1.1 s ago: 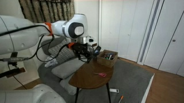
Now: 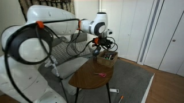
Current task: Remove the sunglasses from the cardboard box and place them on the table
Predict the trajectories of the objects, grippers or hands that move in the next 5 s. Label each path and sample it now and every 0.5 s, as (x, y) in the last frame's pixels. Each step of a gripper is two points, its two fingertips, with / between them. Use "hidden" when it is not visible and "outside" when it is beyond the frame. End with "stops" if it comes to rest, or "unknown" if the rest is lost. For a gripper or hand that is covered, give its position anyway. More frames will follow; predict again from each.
black sunglasses: (104, 56) (104, 56) (104, 56) (104, 56) (104, 56) (104, 56) (104, 56) (104, 56) (103, 54) (101, 51) (99, 48)
gripper: (107, 51)/(99, 50) (113, 52)/(105, 51) (113, 54)/(105, 54) (109, 58)/(102, 58) (111, 54)/(104, 54) (111, 55)/(104, 55) (108, 57)/(102, 57) (107, 58)/(103, 58) (104, 57)/(104, 57) (104, 53)/(104, 53) (101, 44)/(100, 44)

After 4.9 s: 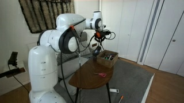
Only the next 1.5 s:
black sunglasses: (100, 47) (94, 54) (86, 65) (84, 74)
gripper: (101, 44)/(101, 44) (94, 50)/(94, 50) (89, 60)/(89, 60) (88, 71)/(87, 71)

